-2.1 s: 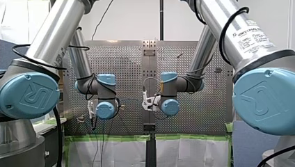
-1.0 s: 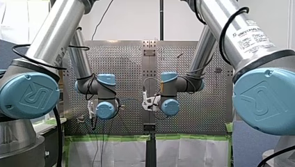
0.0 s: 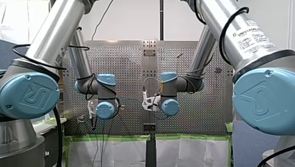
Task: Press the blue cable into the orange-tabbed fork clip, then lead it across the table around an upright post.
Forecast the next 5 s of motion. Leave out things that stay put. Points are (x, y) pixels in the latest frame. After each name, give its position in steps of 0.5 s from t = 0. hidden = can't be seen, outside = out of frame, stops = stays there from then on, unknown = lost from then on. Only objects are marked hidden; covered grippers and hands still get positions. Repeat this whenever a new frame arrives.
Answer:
robot's left gripper: (116, 102) (116, 102) (116, 102) (116, 102) (116, 102) (116, 102) (116, 102) (117, 104) (117, 106) (116, 105) (116, 94)
robot's right gripper: (158, 98) (158, 98) (158, 98) (158, 98) (158, 98) (158, 98) (158, 98) (157, 100) (157, 114) (157, 112) (154, 94)

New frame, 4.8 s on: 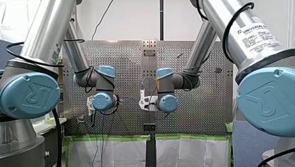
blue cable: (106, 123) (105, 121) (102, 122) (99, 126) (99, 128) (99, 128) stops
robot's left gripper: (116, 100) (115, 94) (110, 103) (101, 114) (98, 120) (100, 118) (100, 116) (100, 115) (101, 117) (101, 115) (101, 113)
robot's right gripper: (156, 103) (151, 93) (148, 101) (147, 111) (150, 121) (150, 117) (151, 116) (153, 116) (156, 115) (159, 114) (160, 111)

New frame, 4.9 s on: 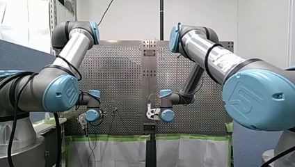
blue cable: (100, 126) (101, 126) (101, 125) (101, 125) (101, 126) (102, 126) (104, 126) (106, 126) stops
robot's left gripper: (101, 114) (101, 112) (101, 112) (101, 113) (103, 118) (103, 115) (105, 117) (109, 114) stops

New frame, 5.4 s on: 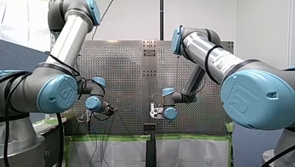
robot's left gripper: (112, 111) (121, 103) (122, 110) (121, 108) (121, 107) (121, 111) (121, 114) (122, 113) (122, 112) (122, 112) (125, 103)

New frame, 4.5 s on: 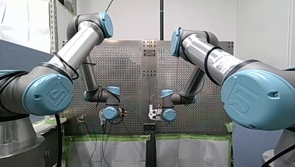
blue cable: (109, 125) (111, 122) (113, 119) (114, 116) (114, 113) (115, 111) (116, 110) (117, 108) (118, 107) (120, 106) (126, 108)
robot's left gripper: (122, 112) (125, 101) (130, 96) (133, 88) (133, 83) (135, 78) (136, 70) (138, 66) (140, 62) (143, 57) (146, 53)
robot's right gripper: (161, 113) (162, 109) (162, 97) (161, 85) (161, 76) (161, 68) (162, 61) (164, 58) (168, 53) (171, 46) (175, 44)

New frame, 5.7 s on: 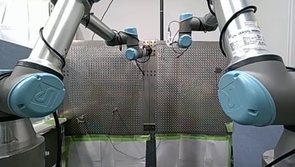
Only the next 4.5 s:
blue cable: (141, 112) (140, 112) (140, 112) (138, 112) (138, 111) (135, 110) (141, 113) (142, 113) stops
robot's left gripper: (150, 49) (151, 50) (153, 50) (152, 53) (148, 57) (148, 55) (151, 57) (154, 58) (155, 58) (156, 62)
robot's right gripper: (180, 42) (183, 43) (185, 43) (185, 42) (181, 41) (181, 42) (187, 43) (192, 49) (195, 56) (194, 74)

